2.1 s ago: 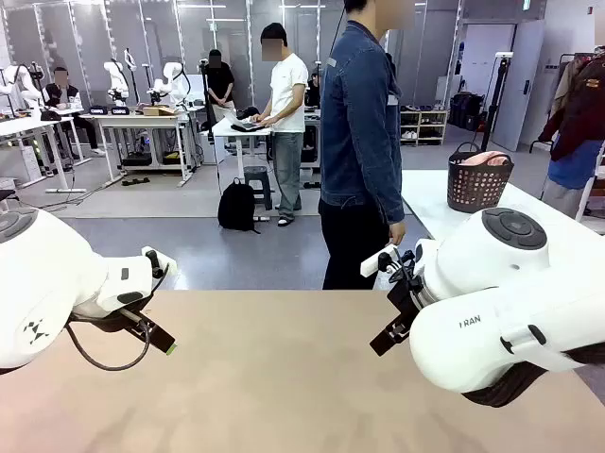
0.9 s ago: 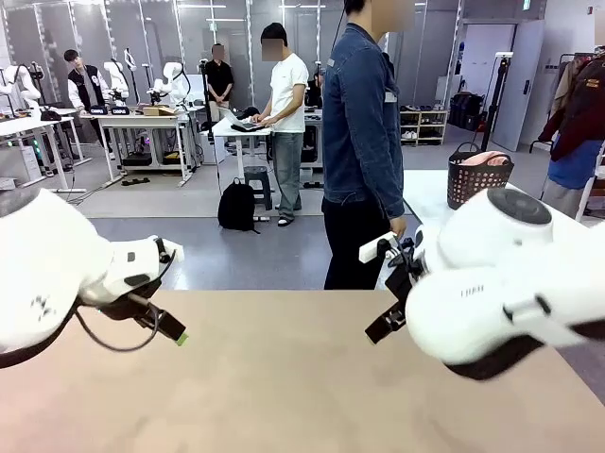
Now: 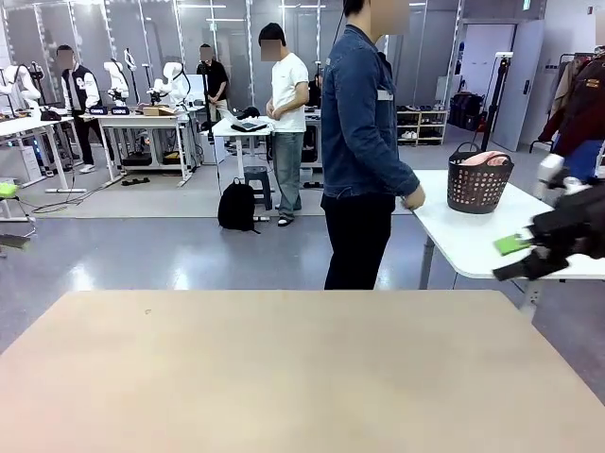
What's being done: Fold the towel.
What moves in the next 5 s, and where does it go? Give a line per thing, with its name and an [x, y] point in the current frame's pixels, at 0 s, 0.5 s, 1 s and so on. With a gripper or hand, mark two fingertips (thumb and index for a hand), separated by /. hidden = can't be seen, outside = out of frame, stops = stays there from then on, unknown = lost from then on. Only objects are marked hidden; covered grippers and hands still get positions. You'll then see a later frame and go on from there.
pink towel: [480, 176] [480, 176] [470, 172] [442, 177] [387, 195] [395, 242] [416, 272] [438, 291] [398, 262] [333, 201] [289, 303]
black perforated basket: [479, 180] [479, 180] [469, 178] [441, 184] [386, 201] [392, 248] [415, 275] [441, 288] [444, 288] [449, 288] [450, 288]
hand on the left: [423, 199]/[415, 209] [470, 162]/[469, 171] [454, 174]/[459, 184] [416, 184]/[424, 197] [346, 192]/[352, 208] [351, 214]/[350, 237] [392, 232]/[391, 259] [441, 254]/[442, 278] [392, 231]/[383, 249] [321, 164]/[304, 183] [291, 243]/[266, 272]
hand on the right: outside [448, 143]/[452, 150] [435, 156]/[441, 158] [413, 167]/[421, 166] [376, 173]/[386, 174] [397, 206]/[407, 209] [433, 231]/[443, 232] [471, 247]/[478, 243] [476, 244]/[483, 243] [486, 240]/[490, 243] [486, 229]/[501, 238]
robot's left gripper: [7, 197]/[24, 244] outside outside stops
robot's right gripper: [500, 280]/[503, 252] outside outside stops

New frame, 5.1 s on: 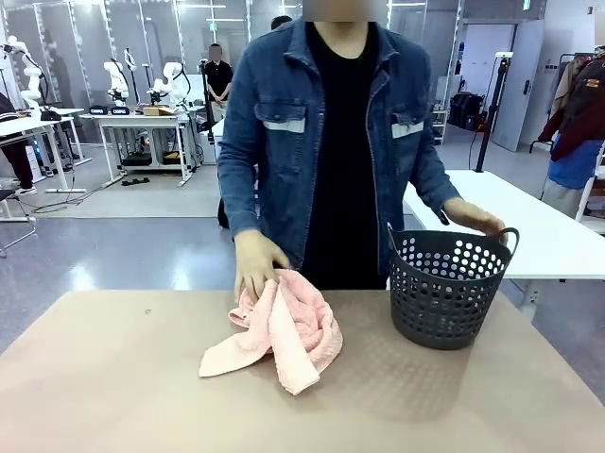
pink towel: [281, 331] [280, 319] [278, 301] [280, 297] [269, 293] [269, 290] [261, 297] [265, 274] [268, 273] [270, 271] [273, 269]
hand on the left: [287, 266]/[261, 297] [289, 249]/[274, 265] [292, 226]/[287, 237] [242, 269]/[235, 281] [217, 258]/[217, 273] [210, 252]/[208, 263] [169, 250]/[173, 263] [161, 205]/[157, 223] [167, 201]/[162, 219] [172, 196]/[162, 214] [176, 192]/[161, 210]
hand on the right: [485, 226]/[504, 237] [400, 220]/[413, 235] [310, 242]/[313, 254] [317, 219]/[311, 231] [326, 213]/[320, 228] [351, 210]/[337, 225] [353, 234]/[348, 245] [387, 199]/[388, 216] [392, 196]/[393, 213] [396, 194]/[398, 210] [399, 191]/[402, 207]
robot's right gripper: outside outside outside outside outside outside outside outside outside [590, 162]/outside [547, 171]/[561, 188]

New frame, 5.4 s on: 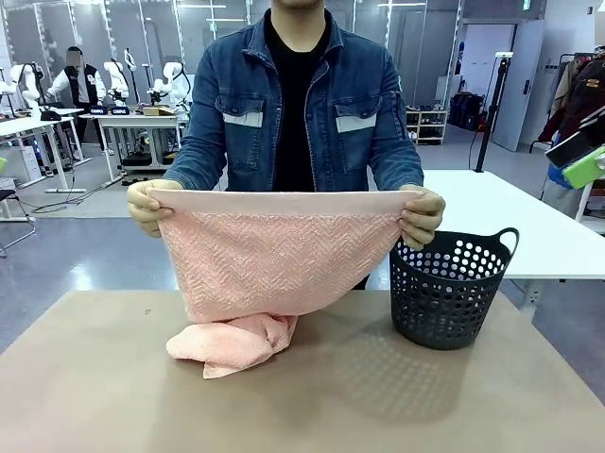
hand on the left: [180, 188]/[160, 206] [184, 187]/[163, 204] [184, 182]/[165, 199] [184, 178]/[167, 196] [180, 178]/[165, 194] [174, 176]/[164, 193] [170, 175]/[164, 191] [170, 174]/[164, 191] [168, 172]/[163, 188] [171, 185]/[170, 202] [194, 251]/[202, 271]
hand on the right: [402, 190]/[406, 205] [403, 188]/[409, 203] [406, 187]/[411, 202] [409, 186]/[412, 202] [410, 184]/[410, 200] [410, 182]/[408, 196] [409, 177]/[409, 190] [409, 176]/[410, 188] [409, 175]/[409, 186] [401, 188]/[399, 202] [360, 251]/[349, 272]
robot's left gripper: outside [38, 121]/[42, 85] [126, 124]/[142, 75] [159, 170]/[177, 130] [180, 198]/[193, 165] [193, 206]/[204, 176] [197, 218]/[203, 201] [197, 219]/[199, 211] [198, 214]/[198, 213] stops
robot's right gripper: [551, 165]/[567, 181] [497, 108]/[522, 143] [435, 89]/[458, 132] [401, 125]/[420, 162] [386, 149]/[400, 184] [376, 172]/[387, 205] [371, 205]/[376, 225] [371, 212]/[373, 222] [371, 216]/[371, 217] stops

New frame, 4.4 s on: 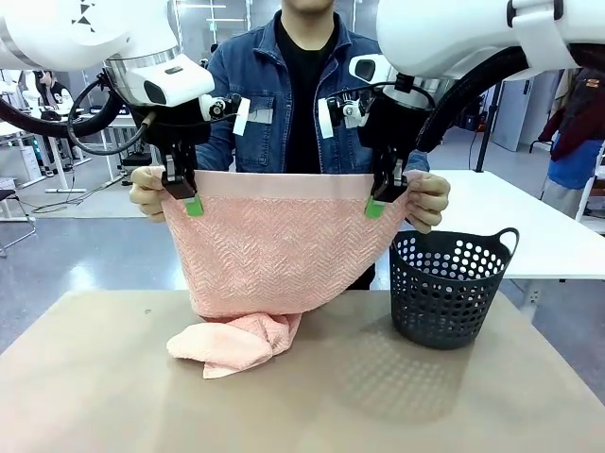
pink towel: [276, 260] [276, 260] [279, 261] [281, 266] [284, 273] [286, 281] [286, 283] [286, 284] [286, 284] [286, 284] [286, 264]
hand on the left: [167, 171]/[163, 187] [187, 243]/[198, 263] [220, 284]/[218, 303] outside outside outside outside outside outside outside [168, 158]/[163, 177]
hand on the right: [409, 175]/[409, 186] [368, 243]/[357, 264] [330, 286]/[318, 305] outside outside outside outside outside outside outside [368, 155]/[377, 169]

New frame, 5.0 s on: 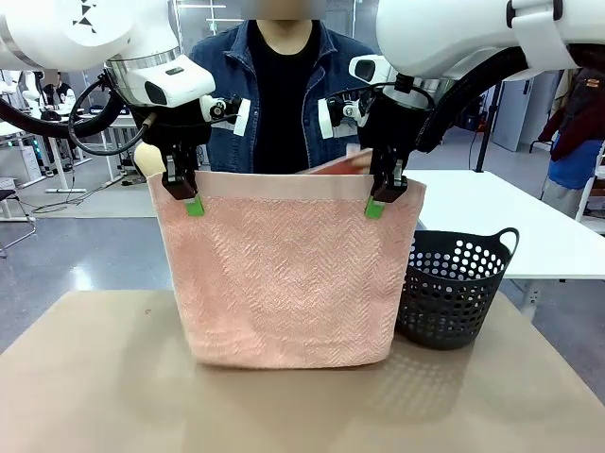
pink towel: [286, 264] [286, 260] [287, 262] [288, 265] [286, 264] [284, 256] [285, 249] [288, 251] [286, 250] stops
hand on the left: [168, 158]/[163, 177] [168, 160]/[157, 182] [167, 167]/[162, 188] [165, 173]/[170, 191] [166, 171]/[171, 189] [169, 159]/[169, 177] [153, 149]/[164, 163] [158, 144]/[166, 157] [157, 143]/[164, 156] [163, 162]/[170, 176] [200, 260]/[216, 279]
hand on the right: [368, 155]/[377, 169] [392, 166]/[422, 186] [405, 173]/[418, 195] [408, 175]/[403, 194] [403, 172]/[400, 186] [401, 160]/[396, 172] [404, 144]/[395, 159] [410, 138]/[400, 155] [410, 137]/[398, 154] [402, 155]/[390, 173] [369, 248]/[357, 267]
robot's left gripper: [198, 214]/[198, 213] [198, 214]/[198, 213] [199, 214]/[199, 213] [195, 218]/[200, 198] [190, 198]/[195, 175] [182, 161]/[187, 124] [196, 169]/[201, 136] [197, 190]/[202, 169] [200, 186]/[200, 184] stops
robot's right gripper: [371, 216]/[371, 217] [371, 216]/[371, 217] [371, 216]/[371, 217] [370, 205]/[373, 221] [375, 176]/[378, 198] [387, 126]/[391, 164] [370, 130]/[374, 166] [359, 164]/[362, 185] [362, 177]/[364, 185] [363, 179]/[364, 181] [362, 179]/[362, 180]

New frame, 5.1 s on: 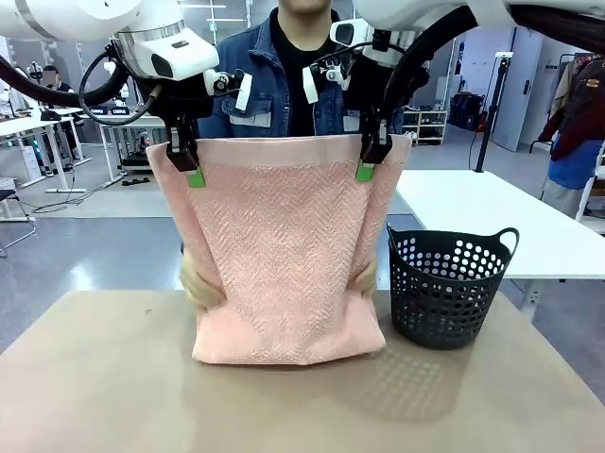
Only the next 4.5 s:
pink towel: [283, 247] [283, 227] [281, 194] [282, 173] [282, 193] [283, 200] [283, 199] [280, 201] [281, 195] [272, 227]
hand on the left: [208, 279]/[225, 299] [220, 289]/[233, 304] outside [188, 108]/[180, 125] [165, 135]/[156, 156] [165, 143]/[174, 166] [165, 147]/[175, 168] [165, 153]/[175, 172] [163, 149]/[178, 169] [173, 200]/[171, 217]
hand on the right: [362, 267]/[351, 286] [358, 290]/[347, 307] [379, 196]/[384, 210] [392, 116]/[401, 132] [406, 134]/[416, 151] [402, 141]/[388, 157] [398, 141]/[386, 156] [393, 149]/[382, 163] [395, 152]/[382, 166] [372, 203]/[364, 220]
robot's left gripper: [199, 185]/[199, 184] [199, 185]/[199, 184] [199, 185]/[199, 184] [199, 185]/[199, 184] [199, 185]/[199, 184] [199, 185]/[200, 184] [198, 190]/[201, 179] [196, 189]/[200, 173] [170, 151]/[172, 124] outside
robot's right gripper: [362, 179]/[362, 180] [362, 179]/[362, 180] [362, 179]/[362, 180] [362, 179]/[362, 180] [362, 179]/[362, 180] [362, 179]/[362, 180] [361, 177]/[362, 182] [360, 165]/[363, 183] [385, 117]/[387, 144] [573, 50]/[555, 66]

